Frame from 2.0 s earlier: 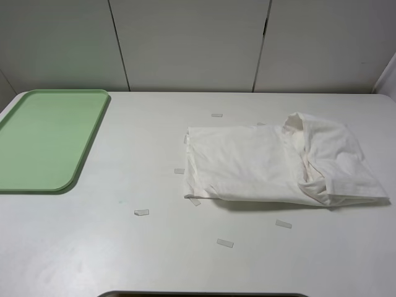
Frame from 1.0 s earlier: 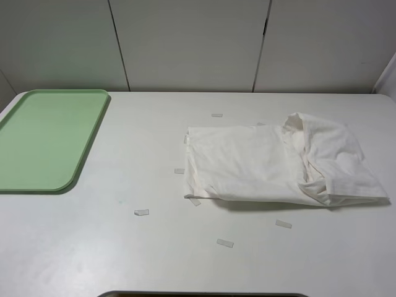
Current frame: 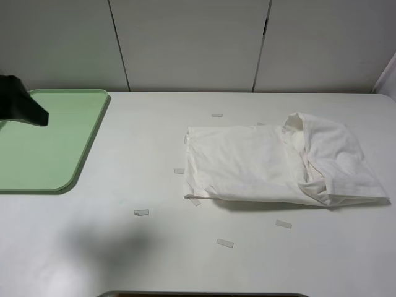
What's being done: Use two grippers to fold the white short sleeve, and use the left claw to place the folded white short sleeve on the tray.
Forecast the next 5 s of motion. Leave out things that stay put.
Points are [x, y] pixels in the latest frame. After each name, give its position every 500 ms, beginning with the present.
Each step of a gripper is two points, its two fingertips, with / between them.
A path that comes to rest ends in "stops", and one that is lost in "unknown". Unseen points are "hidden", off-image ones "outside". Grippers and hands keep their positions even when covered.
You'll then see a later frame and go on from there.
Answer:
white short-sleeve shirt: [282, 163] [282, 163] [282, 163] [282, 163] [282, 163] [282, 163] [282, 163] [280, 163] [269, 162] [243, 161] [193, 160]
left gripper: [46, 124]/[0, 126] [130, 145]/[84, 149] [179, 152]/[137, 153] [195, 152]/[154, 154] [207, 154]/[168, 156] [213, 161]/[176, 163] [218, 167]/[188, 167] [205, 166]/[200, 165] [195, 152]/[190, 151] [171, 140]/[166, 138] [127, 125]/[122, 124]

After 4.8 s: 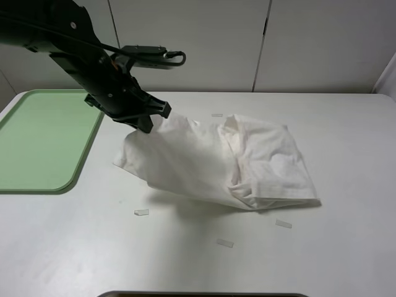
white short-sleeve shirt: [219, 161] [141, 158] [132, 158] [171, 166] [177, 165] stops
left gripper: [149, 132]/[144, 131] [81, 111]/[76, 110] [90, 113]/[85, 111] [173, 138]/[168, 135] [201, 148]/[197, 145] [212, 148]/[204, 138] [215, 144]/[200, 126] [189, 152]/[174, 132] [157, 161]/[144, 140] [169, 165]/[158, 148] [189, 169]/[180, 154]

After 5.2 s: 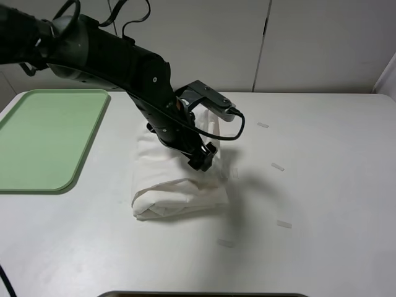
white short-sleeve shirt: [179, 165] [180, 166] [180, 166] [180, 166] [181, 168] [181, 166] [181, 166] [181, 166] [183, 166] [187, 166] [167, 161]
left gripper: [199, 170]/[191, 158] [209, 178]/[203, 170] [213, 170]/[209, 165] [202, 152]/[197, 150] [198, 179]/[193, 177] [205, 152]/[201, 151] [178, 161]/[152, 150] [165, 175]/[125, 162] [168, 182]/[134, 174] [172, 182]/[153, 177] [150, 172]/[142, 169]

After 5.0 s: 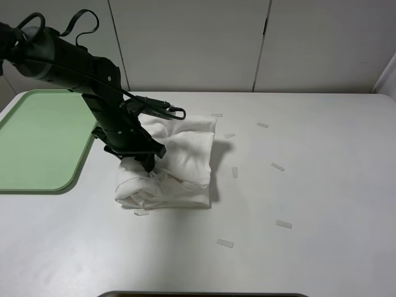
white short-sleeve shirt: [167, 161] [154, 161] [130, 157] [97, 149] [66, 142] [47, 136] [39, 135] [33, 134] stops
left gripper: [150, 172]/[142, 169] [132, 169]/[125, 166] [106, 162]/[100, 159] [73, 152]/[67, 149] [42, 142]/[36, 139] [23, 134]/[17, 132] [12, 133]/[7, 131] [7, 133]/[1, 131] [16, 122]/[0, 116] [22, 116]/[0, 106] outside

